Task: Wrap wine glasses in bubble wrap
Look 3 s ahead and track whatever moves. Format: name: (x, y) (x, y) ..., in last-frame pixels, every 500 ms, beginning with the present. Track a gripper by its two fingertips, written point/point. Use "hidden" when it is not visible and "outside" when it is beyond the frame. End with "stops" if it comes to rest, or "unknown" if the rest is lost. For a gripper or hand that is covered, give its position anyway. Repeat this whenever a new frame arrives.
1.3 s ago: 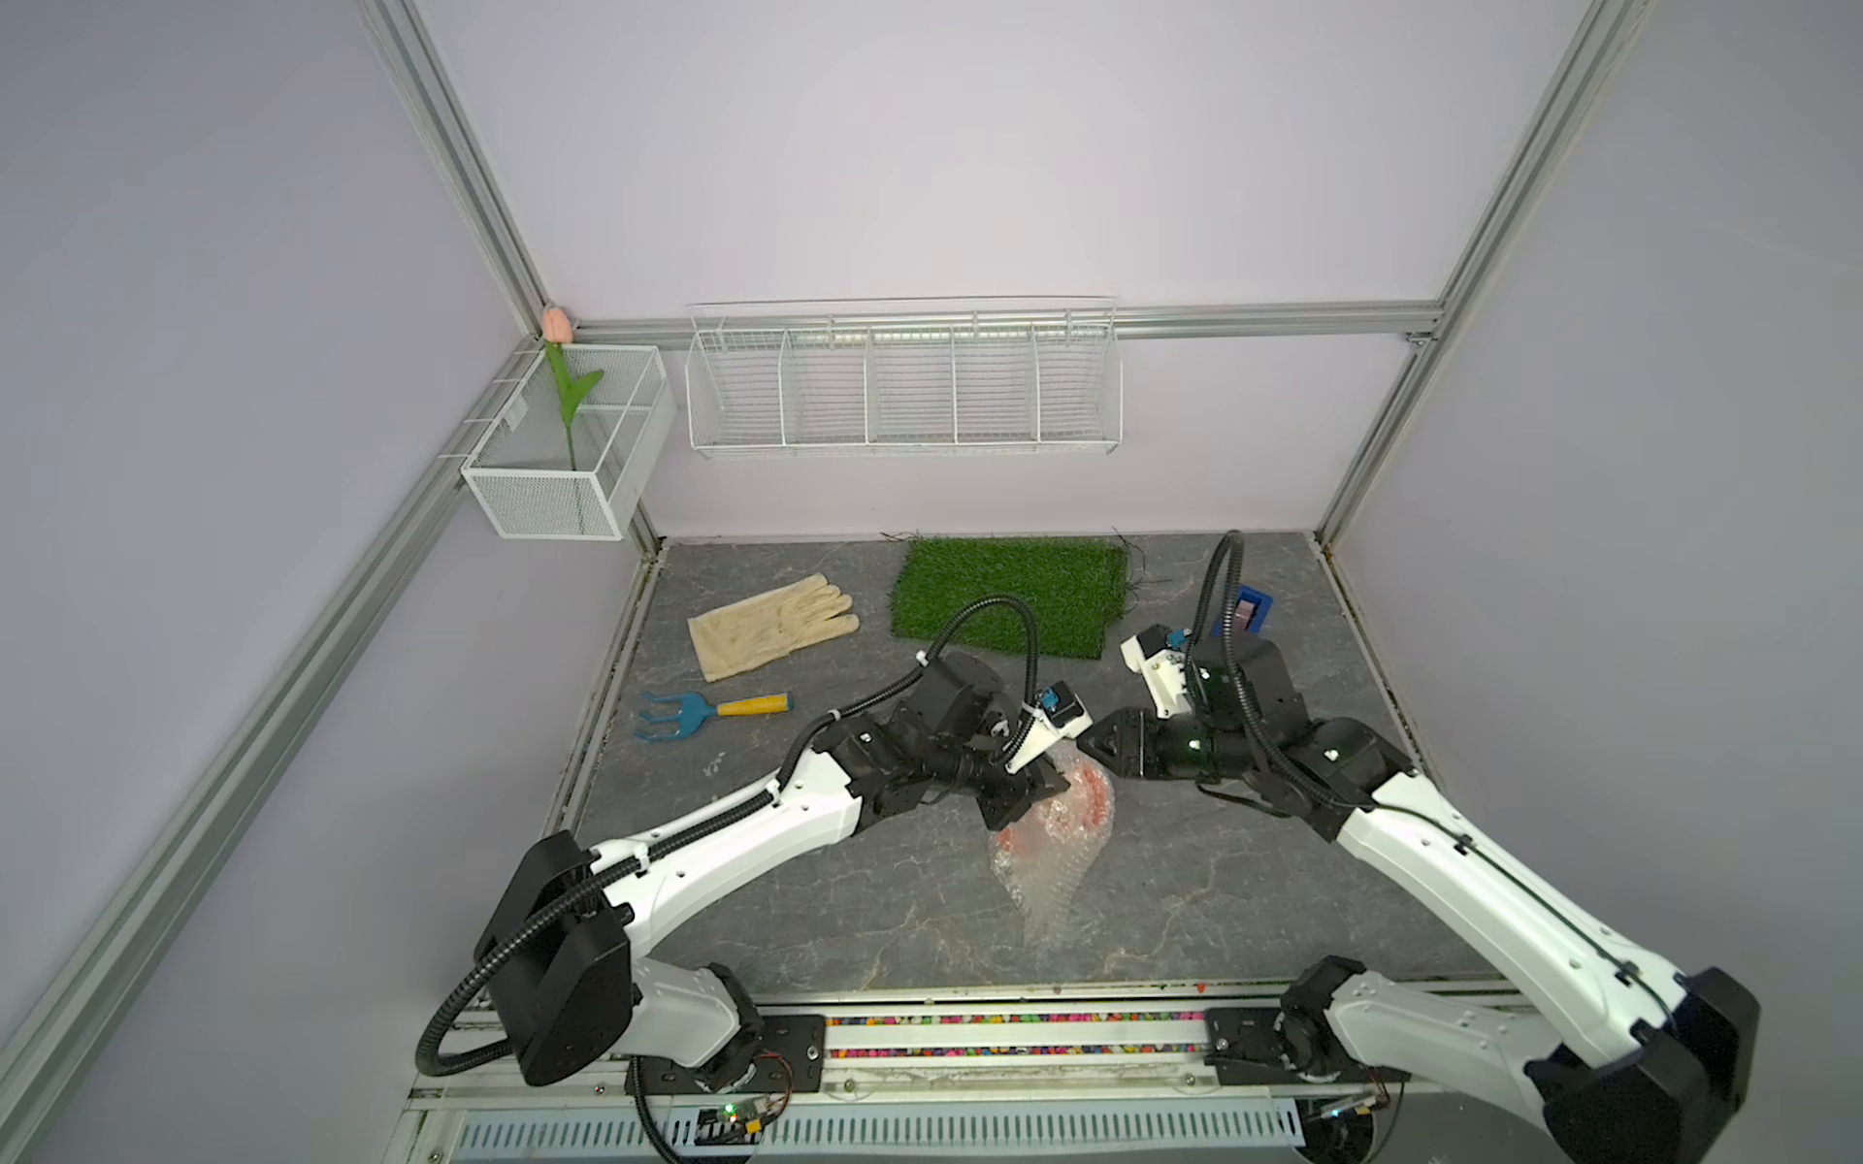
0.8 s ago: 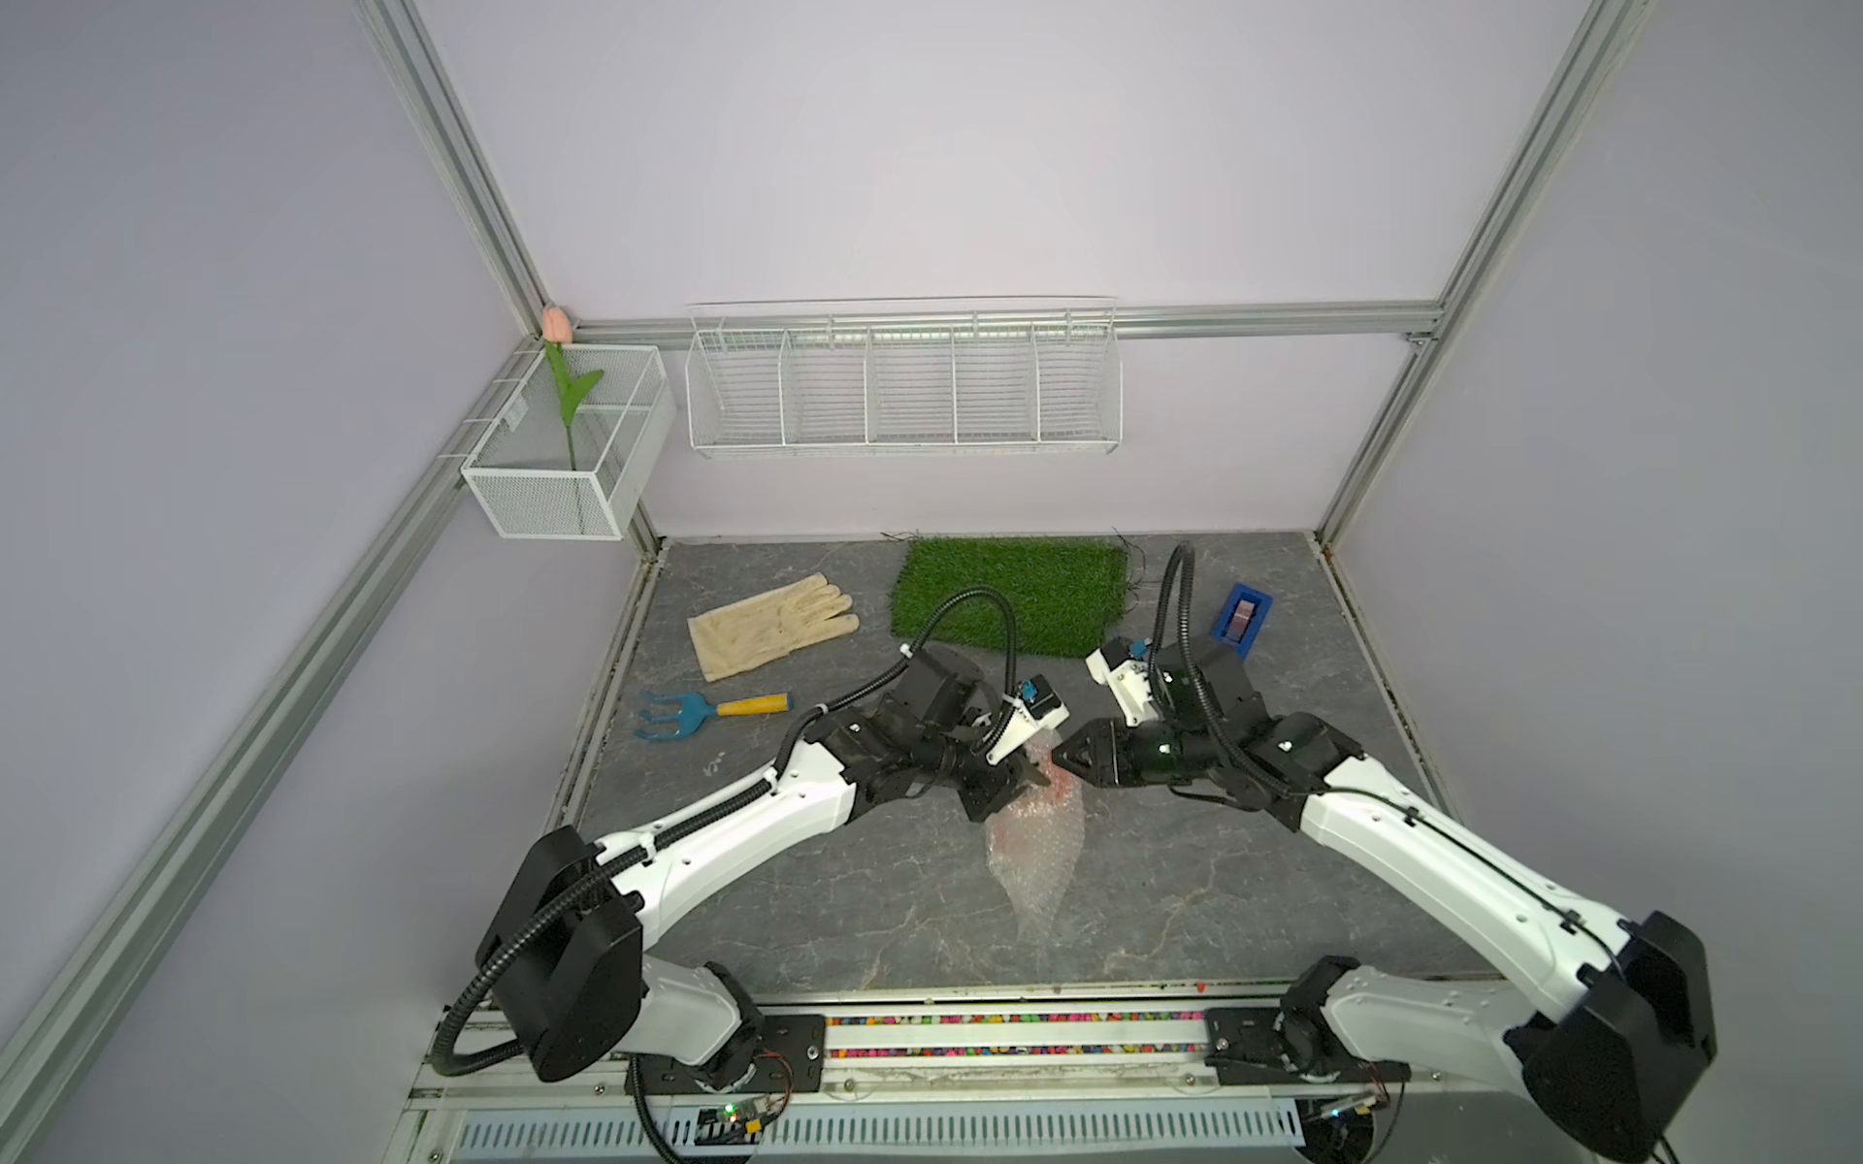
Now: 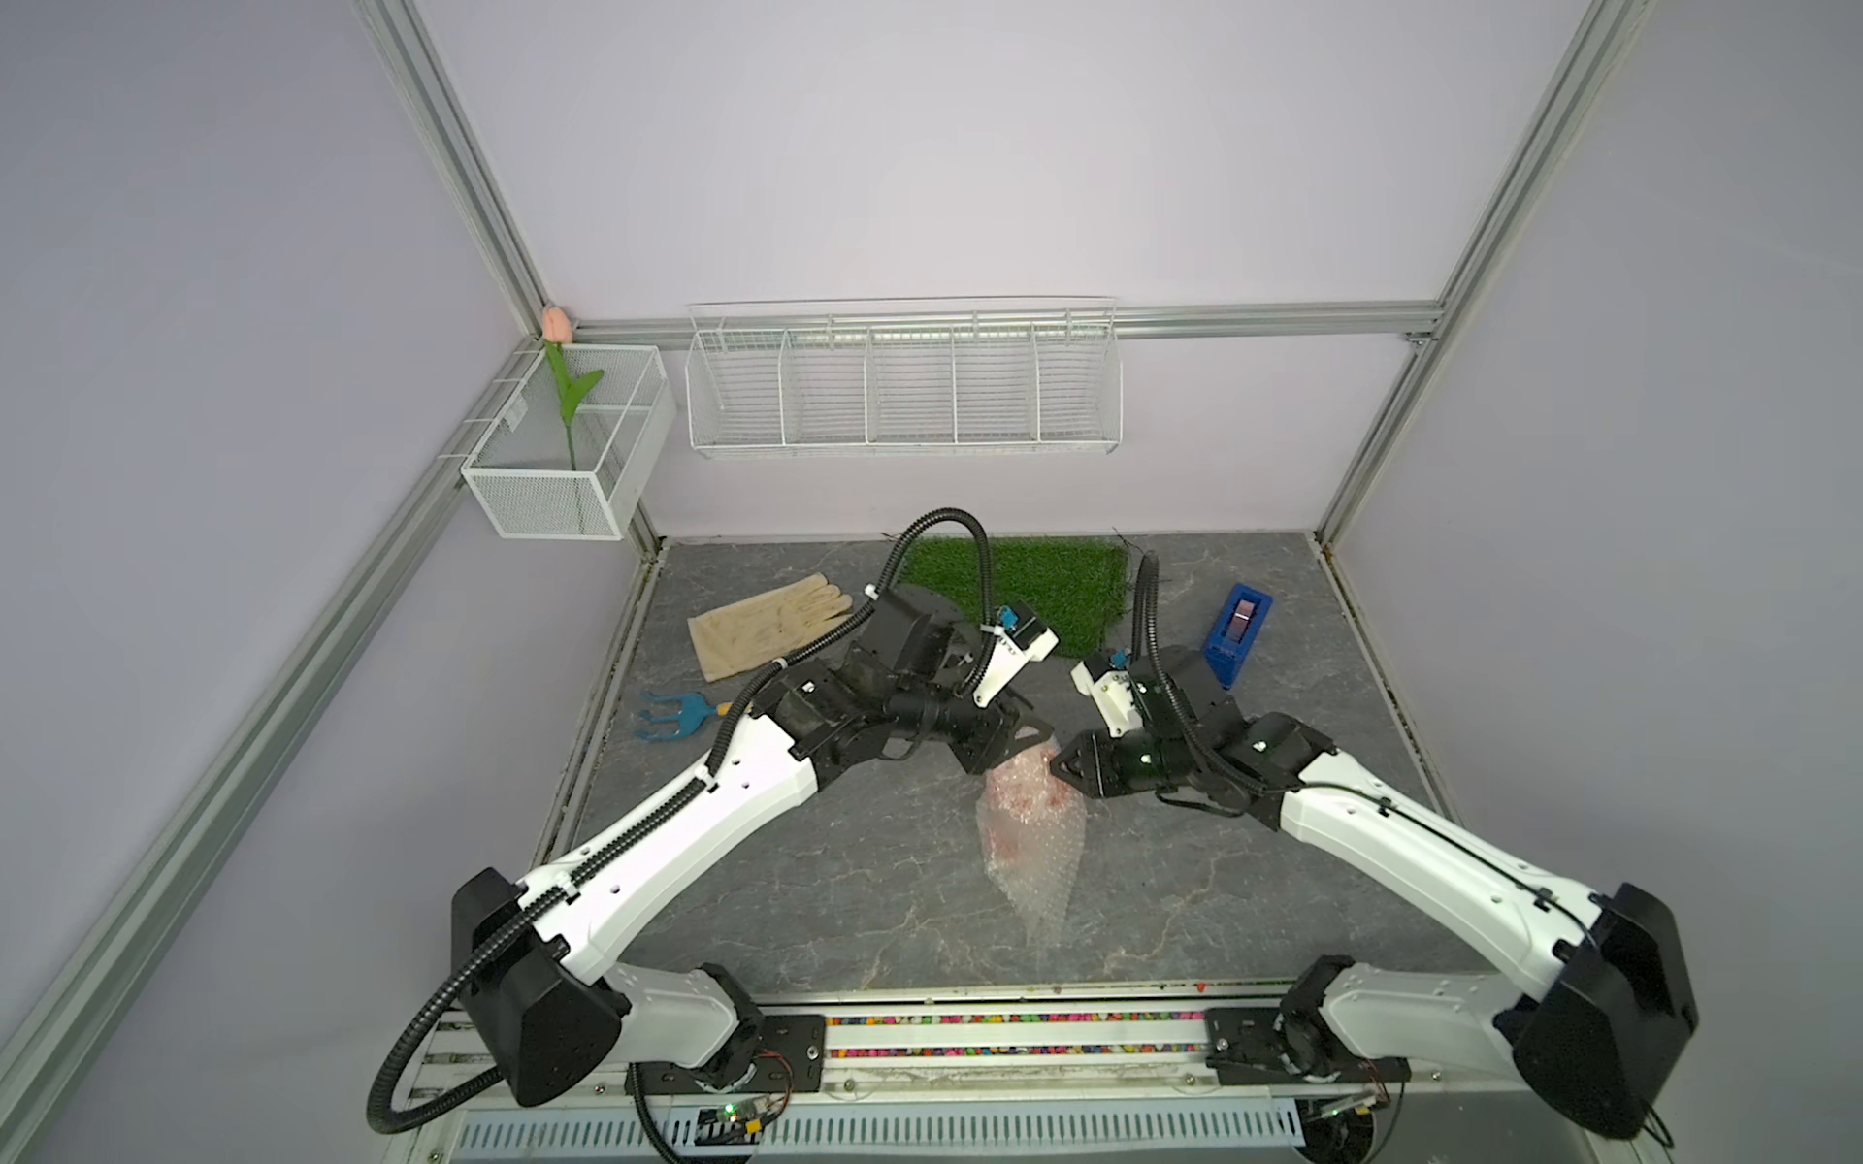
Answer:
left gripper: (1051, 730)/(1030, 748) (1046, 750)/(1025, 769) (1043, 781)/(1026, 797) (1039, 776)/(1019, 790) (1010, 737)/(991, 752) (863, 709)/(840, 722) (775, 707)/(744, 712)
right gripper: (1048, 762)/(1054, 774) (1048, 762)/(1054, 774) (1071, 748)/(1075, 758) (1079, 753)/(1082, 762) (1083, 752)/(1086, 762) (1159, 727)/(1158, 746) (1216, 712)/(1211, 734)

